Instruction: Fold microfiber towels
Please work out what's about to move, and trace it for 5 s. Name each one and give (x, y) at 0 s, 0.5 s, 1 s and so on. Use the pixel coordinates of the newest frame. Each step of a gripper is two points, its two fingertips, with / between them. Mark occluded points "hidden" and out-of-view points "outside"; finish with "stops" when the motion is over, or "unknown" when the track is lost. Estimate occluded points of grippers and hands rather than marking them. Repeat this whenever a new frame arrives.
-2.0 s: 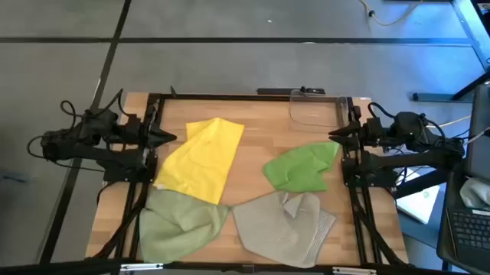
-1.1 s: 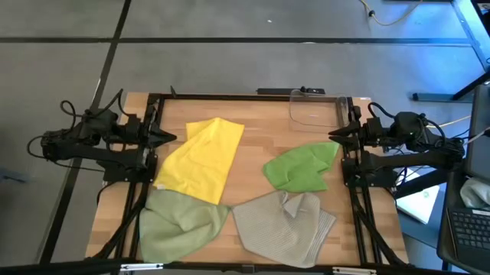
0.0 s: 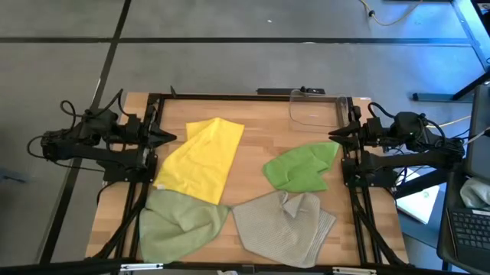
gray towel: (283, 228) (283, 228) (283, 228) (283, 228) (283, 228) (283, 228) (283, 228) (284, 227) (284, 226) (286, 222) (287, 217)
robot's left gripper: (178, 138)/(178, 138) (173, 126)/(173, 126) (196, 132)/(196, 133) (232, 151)/(232, 160) (240, 158)/(240, 167) (240, 164)/(239, 174) (242, 167)/(242, 176) (255, 182)/(253, 192) (273, 193)/(270, 201) (272, 188)/(270, 197) (267, 193)/(264, 201)
robot's right gripper: (328, 139)/(328, 135) (330, 137)/(329, 133) (323, 147)/(322, 144) (302, 157)/(302, 154) (298, 188)/(295, 179) (304, 207)/(300, 196) (302, 200)/(299, 190) (302, 199)/(302, 198) (304, 186)/(304, 185) (314, 182)/(314, 181) (311, 177)/(312, 174)

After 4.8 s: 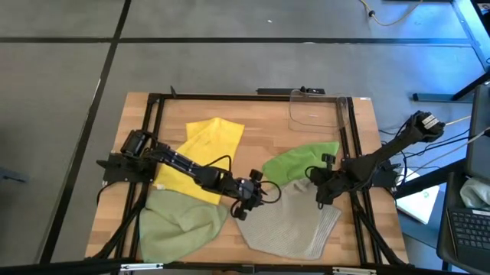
gray towel: (288, 218) (286, 215) (289, 209) (280, 199) (273, 191) (271, 189) (271, 189) (271, 189) (267, 188) (264, 186) (261, 183)
robot's left gripper: (267, 195)/(264, 203) (264, 196)/(261, 203) (261, 183)/(259, 190) (242, 157)/(242, 163) (241, 147)/(242, 152) (258, 187)/(257, 193) (262, 202)/(261, 209) (263, 206)/(262, 213) (264, 207)/(263, 214) (266, 212)/(265, 220) (267, 215)/(267, 222)
robot's right gripper: (312, 179)/(313, 178) (308, 173)/(309, 166) (314, 169)/(315, 163) (315, 177)/(316, 171) (309, 204)/(308, 198) (311, 223)/(309, 216) (305, 231)/(301, 225) (297, 230)/(293, 220) (291, 217)/(291, 214) (283, 213)/(283, 212) (276, 195)/(276, 195)

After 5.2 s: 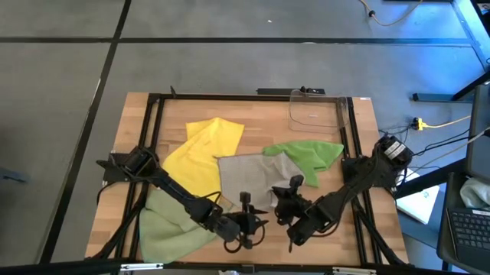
gray towel: (260, 182) (256, 179) (253, 176) (251, 175) (250, 173) (250, 169) (250, 168) (253, 166) (256, 166) stops
robot's left gripper: (268, 213)/(268, 221) (268, 214)/(267, 221) (263, 204)/(263, 210) (249, 190)/(250, 195) (248, 188)/(247, 193) (242, 170)/(242, 175) (240, 170)/(240, 175) (240, 167)/(240, 172) (232, 163)/(233, 168) (240, 165)/(241, 170) (263, 151)/(265, 157)
robot's right gripper: (272, 188)/(272, 188) (270, 176)/(270, 175) (261, 156)/(261, 155) (259, 152)/(259, 152) (259, 154)/(259, 154) (265, 159)/(265, 159) (277, 152)/(277, 152) (280, 146)/(280, 143) (293, 158)/(295, 152) (297, 168)/(299, 162) (298, 170)/(301, 164)

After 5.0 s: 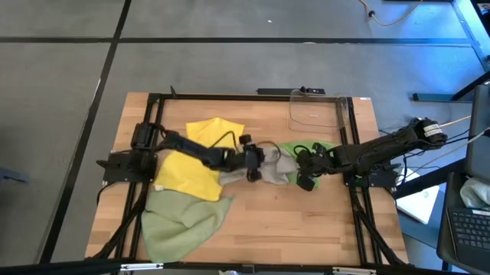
gray towel: (259, 166) (239, 162) (210, 156) (204, 155) (204, 155) (204, 155) (210, 147) (215, 145) stops
bright green towel: (305, 161) (301, 161) (294, 161) stops
yellow towel: (201, 159) (195, 158) (182, 156) (179, 155) (179, 155) (179, 154) (180, 133) (181, 125) stops
sage green towel: (182, 223) (182, 223) (182, 223) (182, 223) (182, 223) (182, 222) (180, 185) (180, 171) stops
robot's left gripper: (263, 151)/(265, 157) (223, 149)/(224, 155) (183, 142)/(185, 147) (218, 175)/(218, 181) (191, 228)/(191, 234) (174, 220)/(175, 226) (165, 158)/(168, 163) (172, 150)/(175, 155) (221, 154)/(223, 160) (244, 164)/(244, 170) (248, 159)/(247, 164)
robot's right gripper: (298, 170)/(301, 164) (303, 172)/(306, 167) (296, 173)/(298, 167) (293, 174)/(295, 169) (294, 179)/(295, 173) (294, 180)/(295, 174) (293, 178)/(295, 172) (293, 178)/(295, 172) (290, 174)/(291, 168) (296, 173)/(297, 164) (292, 172)/(292, 160)

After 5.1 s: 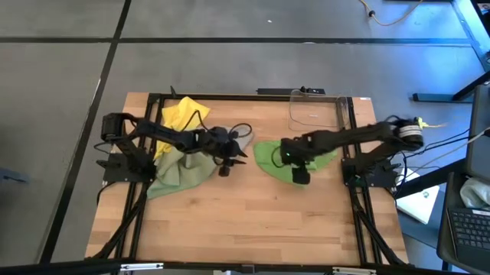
robot's left gripper: (247, 158)/(246, 164) (247, 158)/(246, 164) (247, 165)/(246, 170) (248, 171)/(247, 177) (251, 162)/(250, 168) (250, 159)/(249, 165) (249, 160)/(248, 165) (248, 162)/(247, 168) (250, 160)/(248, 166) (251, 175)/(248, 180) (251, 164)/(247, 170)
robot's right gripper: (293, 172)/(293, 161) (293, 174)/(292, 164) (299, 178)/(298, 168) (301, 181)/(301, 172) (294, 179)/(293, 173) (291, 171)/(291, 167) (290, 180)/(290, 172) (294, 180)/(295, 174) (294, 185)/(294, 185) (283, 180)/(283, 180) (282, 182)/(282, 182)

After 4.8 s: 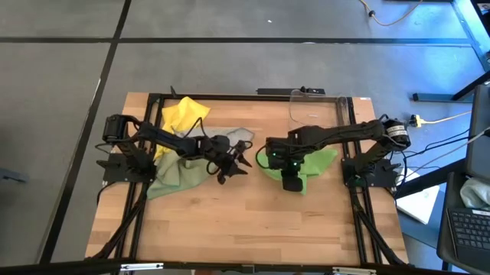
bright green towel: (296, 166) (293, 167) (292, 168) (292, 168) (292, 168) (292, 169) (292, 169) (280, 165) (261, 156) (254, 147) (241, 133)
robot's left gripper: (252, 168)/(248, 174) (257, 165)/(253, 171) (259, 158)/(256, 164) (260, 170)/(256, 176) (259, 172)/(255, 178) (258, 163)/(255, 170) (256, 170)/(256, 170) (255, 151)/(255, 151) (248, 132)/(248, 132) (246, 120)/(246, 120) (237, 98)/(237, 98)
robot's right gripper: (284, 181)/(284, 181) (279, 181)/(279, 181) (281, 187)/(281, 187) (280, 187)/(280, 187) (281, 189)/(281, 189) (283, 190)/(283, 189) (283, 190)/(283, 190) (284, 197)/(284, 195) (295, 199)/(295, 198) (255, 180)/(255, 179) (240, 169)/(241, 164)

